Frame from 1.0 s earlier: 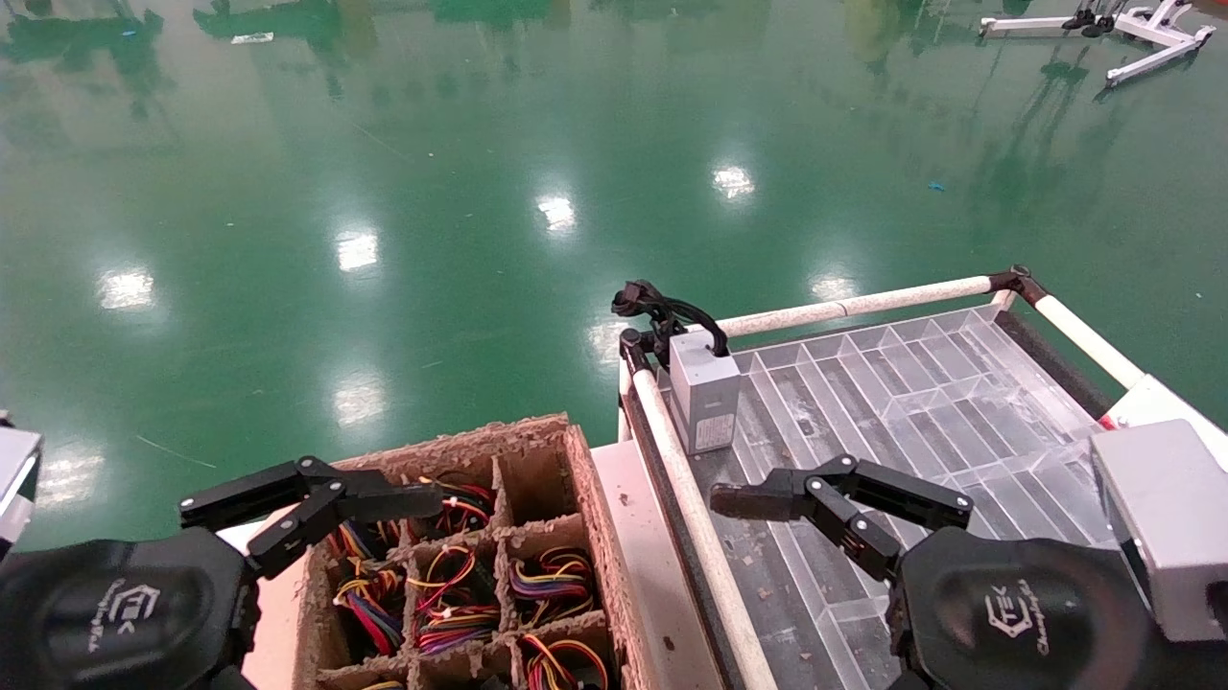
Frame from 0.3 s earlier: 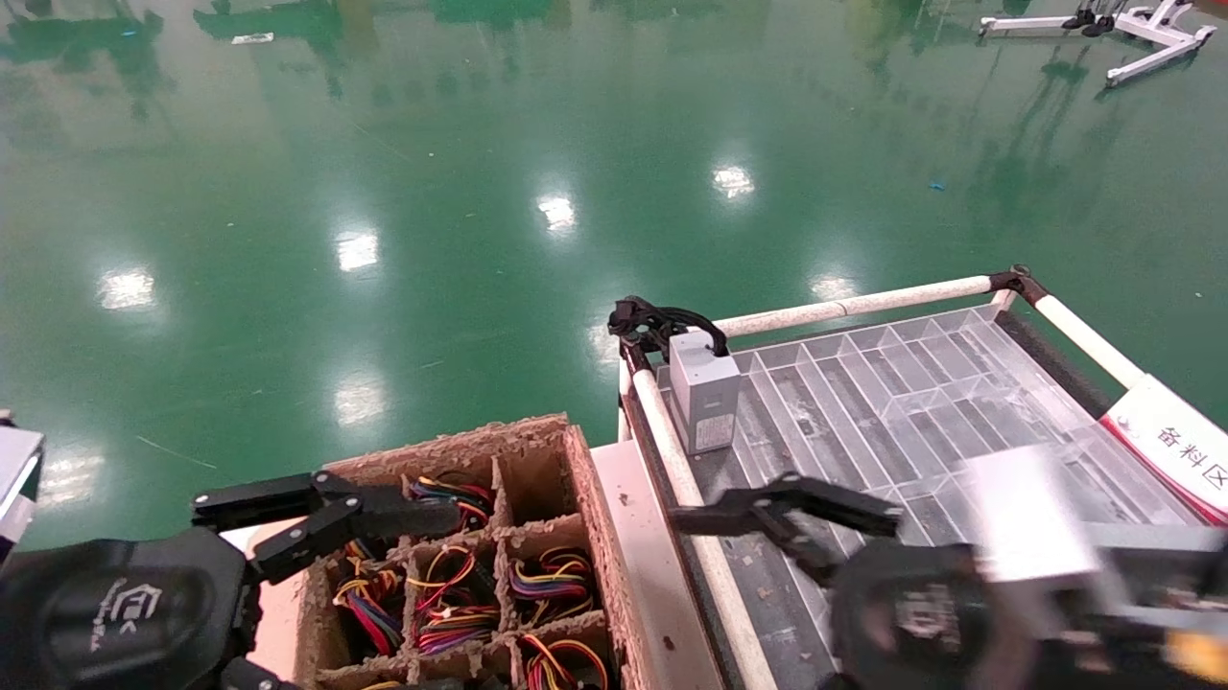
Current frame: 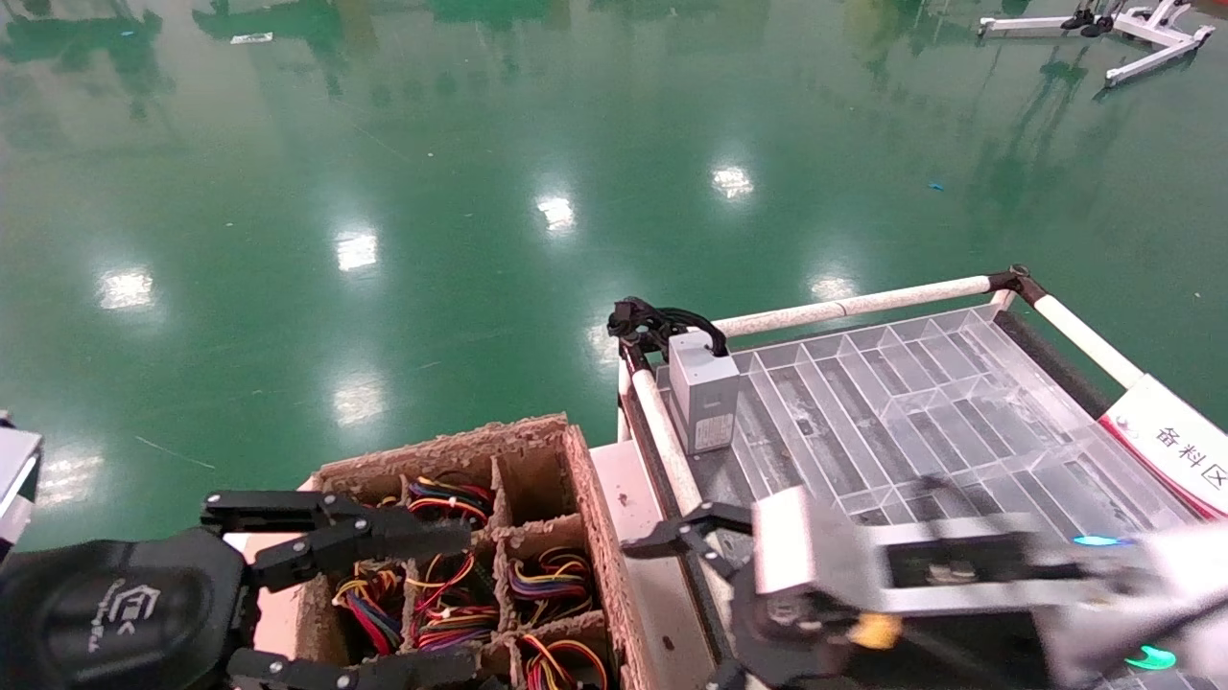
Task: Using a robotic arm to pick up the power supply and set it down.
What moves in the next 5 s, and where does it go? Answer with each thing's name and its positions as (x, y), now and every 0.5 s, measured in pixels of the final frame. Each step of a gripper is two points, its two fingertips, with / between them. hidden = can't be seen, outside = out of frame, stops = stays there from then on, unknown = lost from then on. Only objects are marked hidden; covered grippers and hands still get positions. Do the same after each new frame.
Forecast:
gray power supply with colored wires: (555, 606) (555, 606) (555, 606) (555, 606) (553, 605) (551, 602) (543, 512) (595, 322) (759, 298) (768, 402) (723, 430)
robot's left gripper: (460, 668)/(460, 527) (474, 617)/(474, 565) (476, 596)/(476, 584) (476, 596)/(476, 584) (475, 615)/(474, 566) (461, 665)/(462, 529) outside/(444, 504) outside/(439, 498) stops
robot's right gripper: outside/(628, 568) (565, 664)/(561, 550) (556, 628)/(547, 536) (545, 614)/(539, 554) (548, 603)/(546, 581) (537, 575)/(537, 569) (534, 433)/(534, 428) (616, 245)/(618, 239) (767, 229)/(768, 224) (768, 322)/(769, 317) (715, 346)/(716, 341)

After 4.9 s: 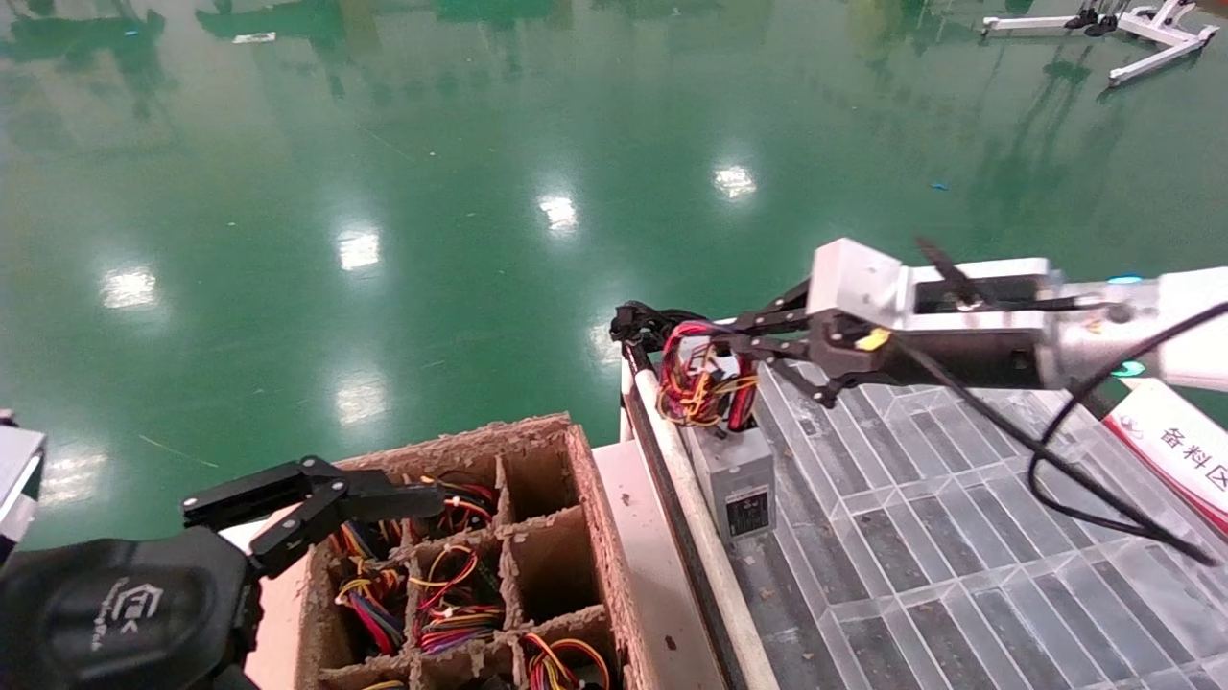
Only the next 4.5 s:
robot's right gripper: (722, 343)/(723, 339) (715, 354)/(716, 350) (744, 364)/(745, 360) (753, 373)/(754, 369) (756, 377)/(758, 371) (754, 387)/(761, 361) (749, 391)/(770, 335) (744, 408)/(775, 332) (734, 471)/(762, 373) (725, 648)/(733, 493)

